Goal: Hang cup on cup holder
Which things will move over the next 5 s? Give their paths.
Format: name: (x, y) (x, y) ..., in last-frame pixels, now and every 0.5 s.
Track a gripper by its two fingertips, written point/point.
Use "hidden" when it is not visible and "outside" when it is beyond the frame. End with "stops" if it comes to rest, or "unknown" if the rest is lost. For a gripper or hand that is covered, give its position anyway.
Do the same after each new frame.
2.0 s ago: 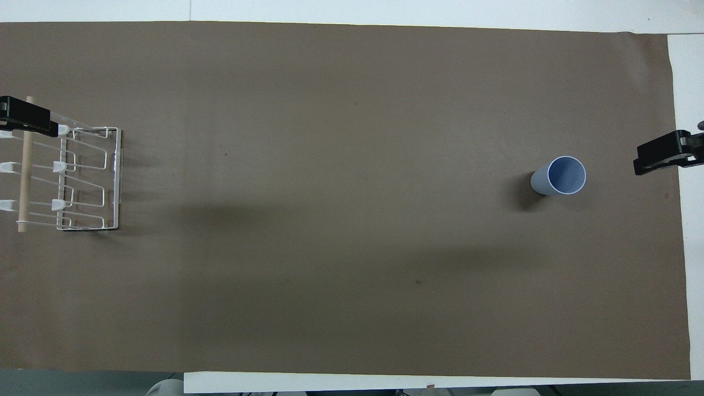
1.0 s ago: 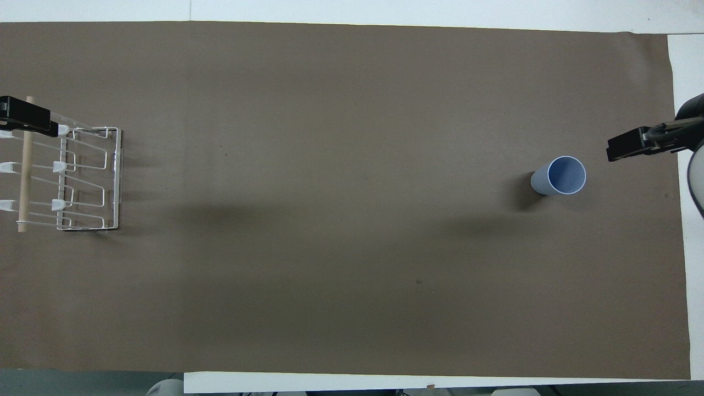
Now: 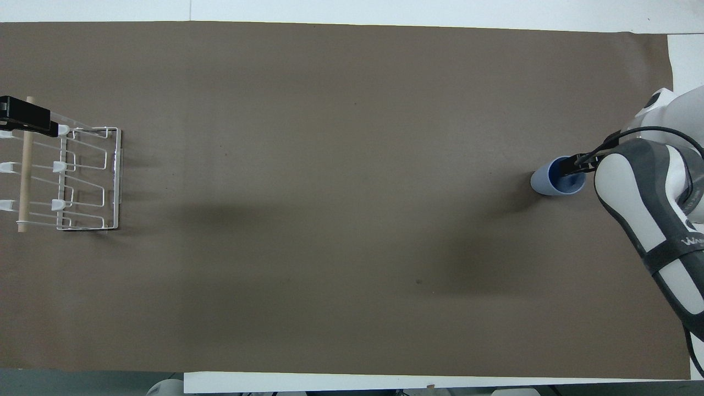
blue plastic cup: (559, 176) (559, 176) (557, 176) (523, 168) (430, 161) (355, 167) (323, 172) (316, 173) (316, 173) (316, 172) (320, 169)
robot's left gripper: (50, 129)/outside (50, 129)/outside (50, 129)/outside (50, 129)/outside (73, 151)/(15, 150) (70, 163)/(10, 169) (142, 151)/(100, 187) (212, 143)/(199, 198) (260, 140)/(268, 196) (278, 150)/(289, 206) (294, 139)/(309, 193)
robot's right gripper: (607, 162)/(568, 168) (589, 171)/(565, 175) (576, 173)/(574, 173) (555, 162)/(554, 163) (440, 165)/(439, 165) (366, 176)/(365, 176) (342, 183)/(340, 182) (334, 184)/(332, 183) (334, 184)/(332, 183) (334, 184)/(332, 183) (338, 180)/(337, 179)

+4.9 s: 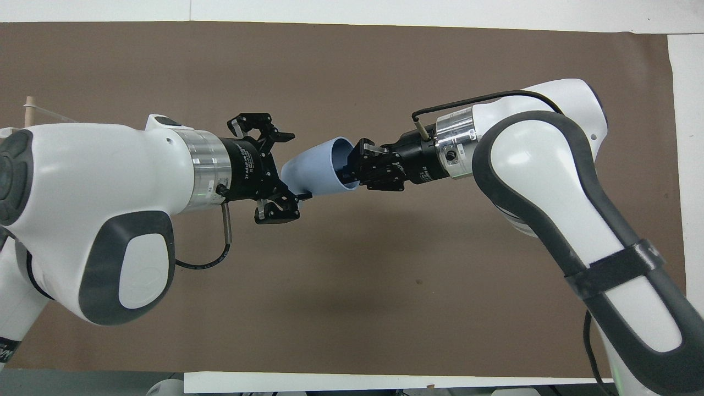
blue plastic cup: (320, 168) (319, 172) (318, 173) (281, 182) (196, 181) hidden hidden (15, 112) (27, 113) (35, 113) (42, 112)
robot's left gripper: (288, 137)/(305, 191) (315, 151)/(328, 202) (316, 154)/(327, 196) (293, 167)/(301, 208) (182, 159)/(186, 199) (45, 118)/(46, 163) (14, 86)/(1, 127) (21, 99)/(3, 135) (29, 100)/(12, 135) (42, 100)/(24, 133) (45, 99)/(27, 130)
robot's right gripper: (338, 180)/(337, 179) (335, 183)/(334, 182) (335, 185)/(332, 182) (432, 145)/(403, 131) (567, 128)/(517, 125) (698, 156)/(629, 152) (702, 173)/(632, 172) (701, 178)/(631, 179) (703, 178)/(633, 179) stops

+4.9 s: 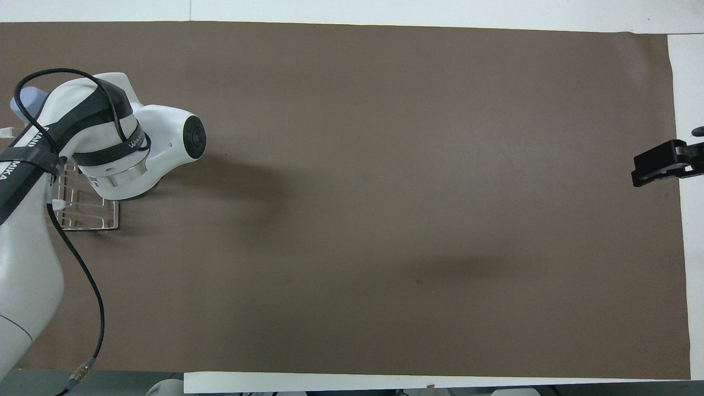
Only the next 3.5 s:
blue plastic cup: (40, 111) (56, 116) hidden (85, 135) stops
robot's left gripper: (45, 99)/(26, 130) (52, 97)/(32, 130) (52, 96)/(29, 134) (47, 81)/(13, 119) (72, 97)/(33, 133) (85, 116)/(36, 145) (59, 134)/(1, 143) (43, 138)/outside

